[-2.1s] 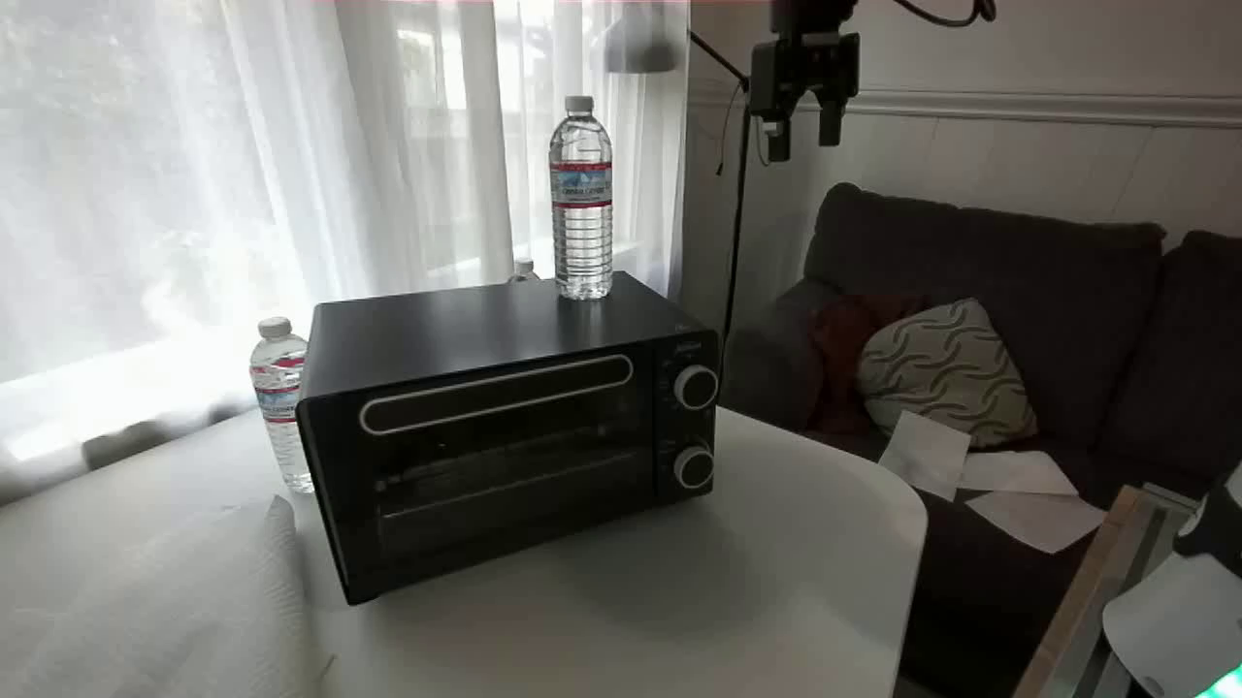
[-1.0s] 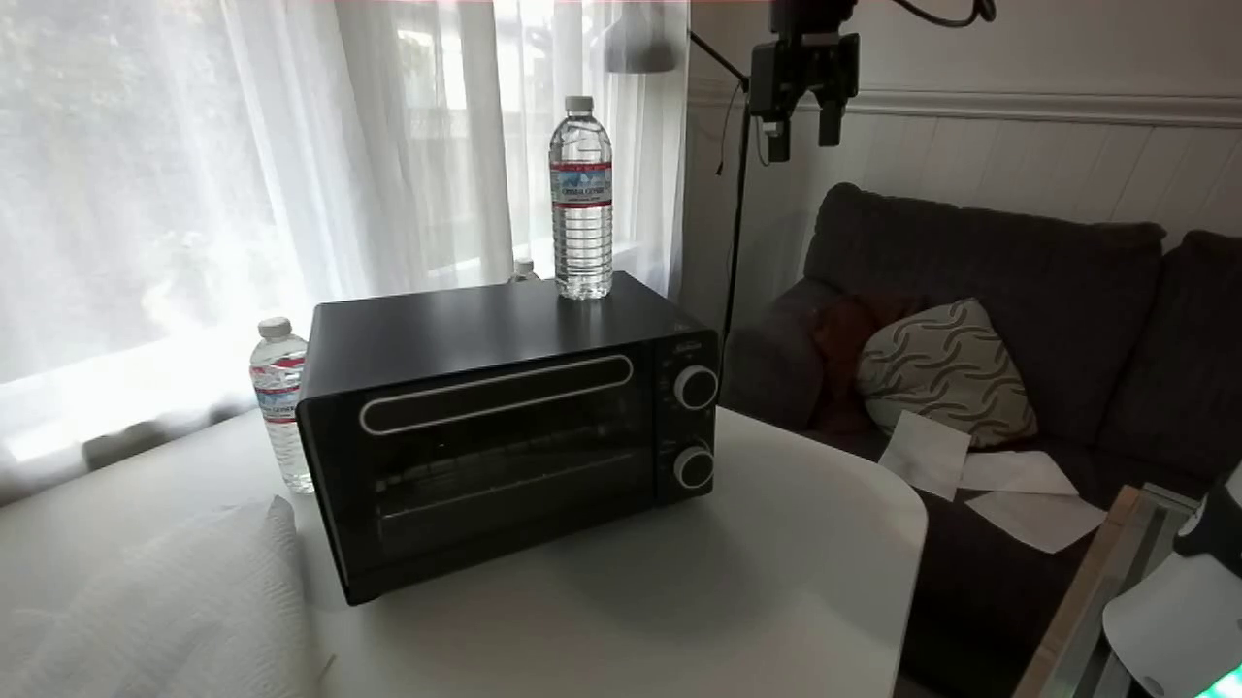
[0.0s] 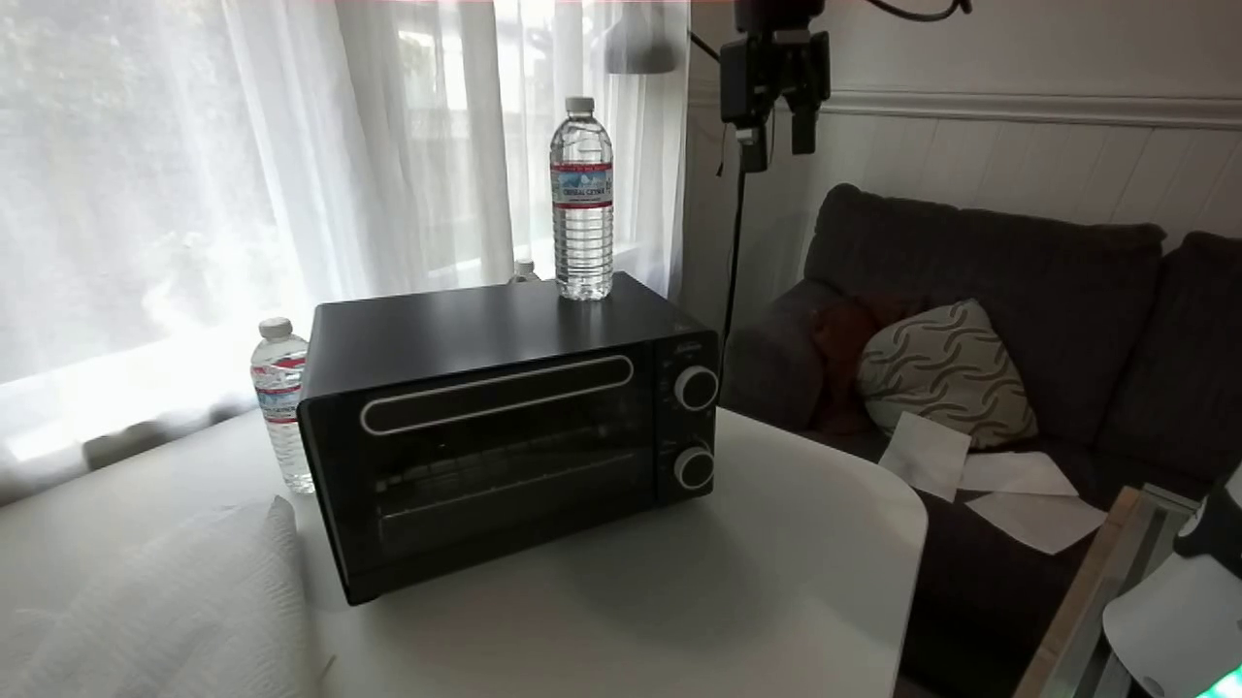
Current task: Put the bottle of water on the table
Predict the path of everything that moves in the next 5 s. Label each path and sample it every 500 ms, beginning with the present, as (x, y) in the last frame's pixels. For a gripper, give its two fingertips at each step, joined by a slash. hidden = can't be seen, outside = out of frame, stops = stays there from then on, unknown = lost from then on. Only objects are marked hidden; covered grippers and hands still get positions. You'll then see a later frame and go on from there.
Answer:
clear plastic water bottle: (582, 202) (582, 202) (582, 202) (582, 202) (582, 202) (582, 202) (582, 202) (584, 202) (536, 181) (476, 155) (392, 150)
gripper: (803, 151)/(757, 169) (779, 156)/(731, 174) (742, 79)/(686, 88) (685, 57)/(625, 60) (644, 79)/(588, 81) (626, 92)/(579, 94) (611, 104)/(572, 107) (597, 106)/(577, 108) (585, 101)/(566, 105) (491, 41)/(470, 46) (379, 2)/(360, 2)

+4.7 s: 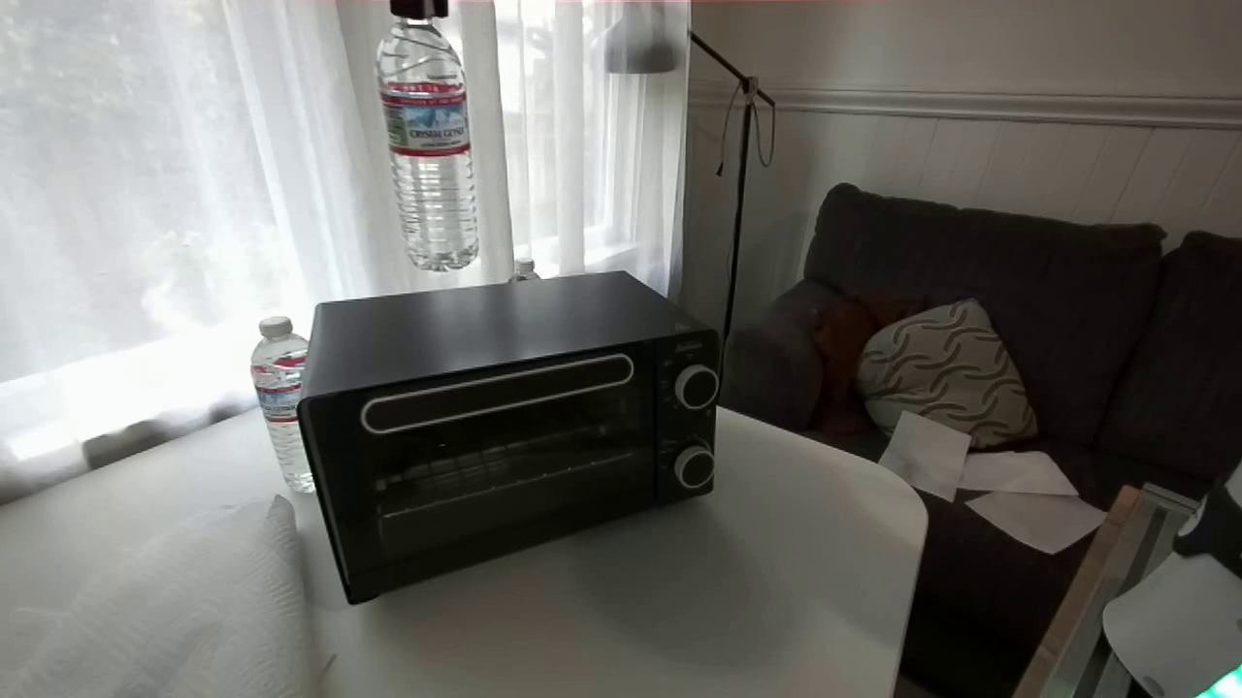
clear plastic water bottle: (429, 140) (365, 158) (373, 173) (260, 228) (133, 291) (171, 407) (200, 490) (208, 489) (219, 502) stops
gripper: (432, 8)/(410, 10) (367, 19)/(350, 19) (371, 36)/(355, 37) (239, 74)/(227, 80) (96, 131)/(91, 143) (113, 310)/(120, 325) (159, 367)/(170, 381) (166, 374)/(179, 387) (145, 343)/(169, 366) (152, 183)/(145, 196) (216, 102)/(124, 87)

